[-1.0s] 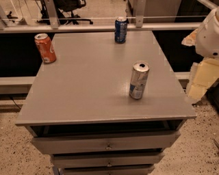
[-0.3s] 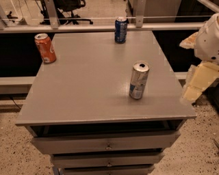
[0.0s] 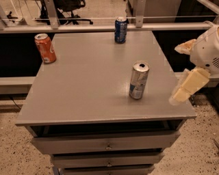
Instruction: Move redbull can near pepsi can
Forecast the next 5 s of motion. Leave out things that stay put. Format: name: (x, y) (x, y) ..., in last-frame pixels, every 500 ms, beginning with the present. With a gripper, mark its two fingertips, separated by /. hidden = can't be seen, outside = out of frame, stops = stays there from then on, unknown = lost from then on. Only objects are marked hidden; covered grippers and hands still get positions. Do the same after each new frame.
silver Red Bull can: (139, 80) (139, 80) (139, 80) (138, 79) (144, 74) (160, 59) (166, 56) (162, 49) (158, 35) (151, 26) (146, 24)
white gripper with yellow fingers: (172, 102)/(176, 49) (149, 100)/(156, 51) (129, 97)/(138, 53) (122, 89)/(131, 57) (127, 79)/(134, 55) (141, 64)/(149, 40) (145, 60)/(153, 37) (142, 53)/(151, 31) (141, 36)/(151, 17) (135, 23)/(146, 8) (131, 20)/(142, 7)

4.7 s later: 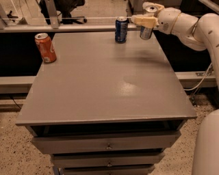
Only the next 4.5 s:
silver Red Bull can: (149, 23) (145, 25) (141, 27) (138, 29) (137, 30) (135, 31) (134, 31) stops
white gripper with yellow fingers: (133, 19)/(144, 5) (130, 21)/(141, 8) (127, 22)/(138, 12) (124, 24)/(135, 14) (123, 25)/(134, 15) (121, 25)/(132, 16) (120, 26)/(131, 16) (120, 25)/(131, 16) (119, 29)/(136, 16) (123, 34)/(143, 16)

